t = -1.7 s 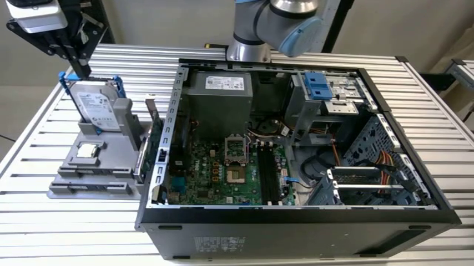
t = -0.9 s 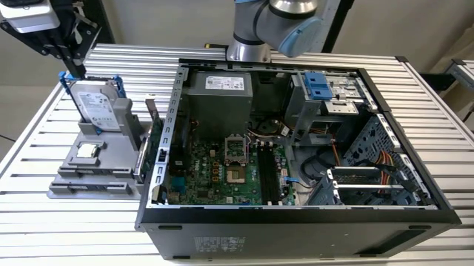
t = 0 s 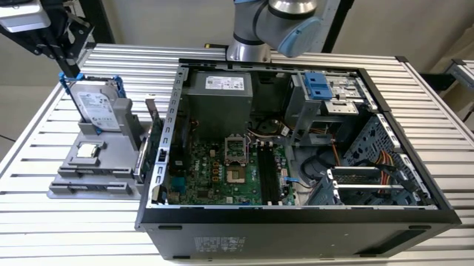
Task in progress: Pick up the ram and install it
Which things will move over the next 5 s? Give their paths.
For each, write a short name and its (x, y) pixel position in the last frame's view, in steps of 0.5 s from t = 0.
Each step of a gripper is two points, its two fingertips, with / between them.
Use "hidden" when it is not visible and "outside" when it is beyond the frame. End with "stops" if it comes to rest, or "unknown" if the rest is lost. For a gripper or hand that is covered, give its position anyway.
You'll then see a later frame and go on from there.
gripper: (75, 73)/(75, 73) (73, 73)/(73, 73) (73, 74)/(73, 74) (72, 75)/(72, 75) (71, 76)/(71, 76) (70, 78)/(70, 78) (69, 80)/(69, 80) (67, 82)/(67, 82) (65, 85)/(65, 85) (64, 87)/(64, 87) (62, 90)/(62, 90)

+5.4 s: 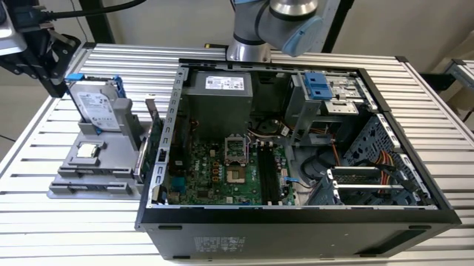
gripper: (61, 93)/(61, 93) (59, 95)/(59, 95) (57, 98)/(57, 98) (56, 101)/(56, 101) (54, 104)/(54, 104) (52, 107)/(52, 107) (50, 111)/(50, 111) (48, 114)/(48, 114) stops

